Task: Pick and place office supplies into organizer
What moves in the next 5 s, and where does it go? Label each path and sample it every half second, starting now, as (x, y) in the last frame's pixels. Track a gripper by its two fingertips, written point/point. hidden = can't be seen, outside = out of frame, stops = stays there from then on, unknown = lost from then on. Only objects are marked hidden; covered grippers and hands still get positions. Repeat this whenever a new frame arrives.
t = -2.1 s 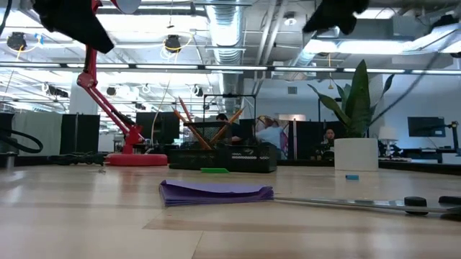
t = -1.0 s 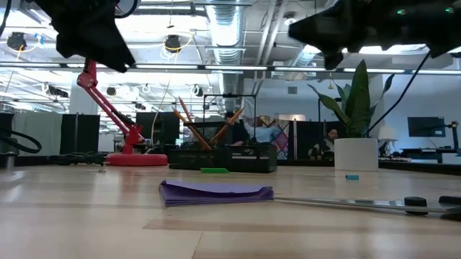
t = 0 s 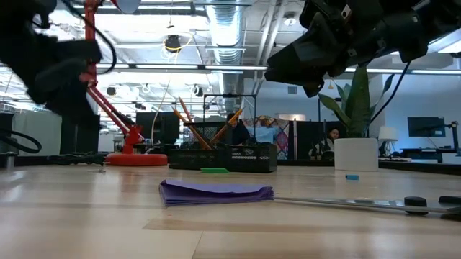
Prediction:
small metal paper clip: (98, 171) (98, 171) (98, 171) (98, 171) (98, 171) (98, 171) (98, 171) (98, 171) (109, 163) (154, 124) hidden
robot's left gripper: (96, 129)/(100, 130) (93, 151)/(94, 154) (98, 159)/(98, 160) (100, 160)/(99, 162) (101, 160)/(101, 161) (101, 163)/(101, 164) (103, 172)/(104, 174) (103, 178)/(104, 179) (113, 170)/(113, 171) (163, 122)/(164, 121) (197, 127)/(199, 126)

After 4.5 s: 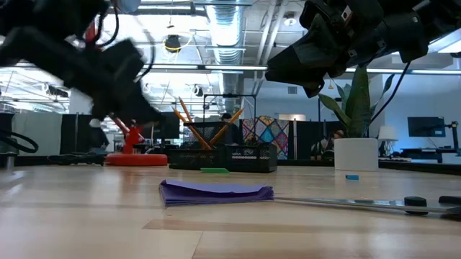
robot's left gripper: (163, 122)/(164, 121) (197, 127)/(199, 126) (202, 147)/(203, 148) (203, 147)/(209, 148) (184, 119)/(187, 115) (100, 123)/(97, 115) (7, 133)/(5, 128) outside outside outside outside

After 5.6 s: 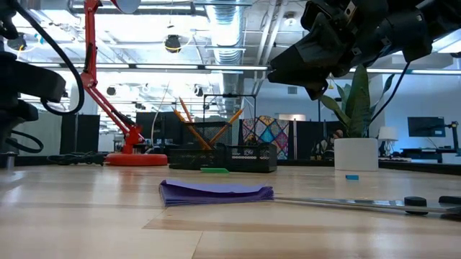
robot's left gripper: outside (8, 166)/(4, 167) (140, 109)/(141, 109) (201, 127)/(203, 127) (206, 144)/(208, 145) (205, 146)/(211, 147) (201, 130)/(205, 131) (172, 75)/(175, 76) (120, 47)/(124, 43) (82, 115)/(84, 113) outside
robot's right gripper: (271, 66)/(268, 78) (271, 66)/(268, 78) (271, 66)/(268, 78) (271, 66)/(268, 78) (272, 67)/(269, 79) (272, 67)/(269, 79) (272, 68)/(269, 79) (288, 74)/(284, 86) (337, 102)/(329, 111) (297, 94)/(298, 100) (300, 94)/(300, 101)

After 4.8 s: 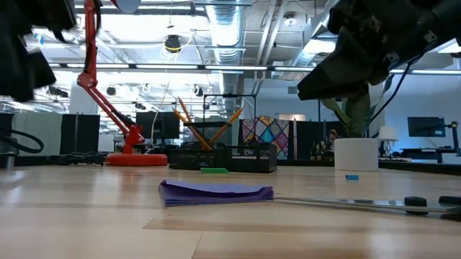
robot's left gripper: (29, 100)/(12, 80) outside outside outside outside outside outside outside outside (152, 94)/(152, 94) (198, 115)/(198, 115)

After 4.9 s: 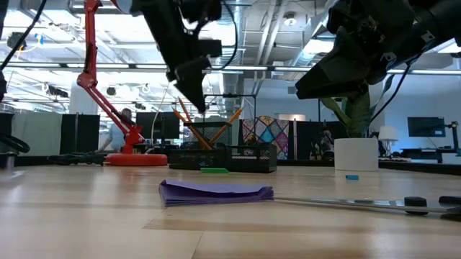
robot's left gripper: (203, 110)/(203, 110) (197, 124)/(197, 124) (192, 139)/(192, 139) (190, 141)/(191, 141) (188, 142)/(191, 143) (182, 111)/(182, 110) (102, 54)/(102, 53) outside outside outside outside
robot's right gripper: (297, 89)/(297, 96) (294, 95)/(295, 101) (294, 95)/(295, 101) (293, 95)/(295, 101) (293, 95)/(295, 101) (295, 101)/(297, 106) (296, 102)/(297, 107) (295, 101)/(297, 107) (292, 99)/(294, 105) (292, 104)/(295, 108) (288, 97)/(291, 102)

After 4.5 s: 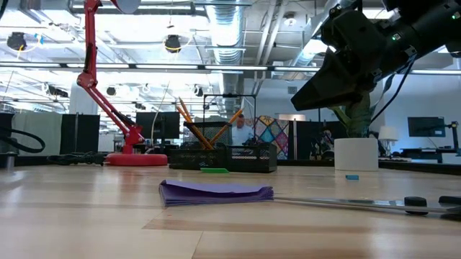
robot's right gripper: (292, 104)/(295, 108) (288, 97)/(291, 102) (289, 97)/(291, 102) (287, 98)/(290, 103) (287, 98)/(290, 103) (289, 100)/(291, 105) (294, 109)/(296, 113) (293, 107)/(295, 112) (293, 108)/(295, 111) (286, 95)/(288, 100) (284, 90)/(286, 96)

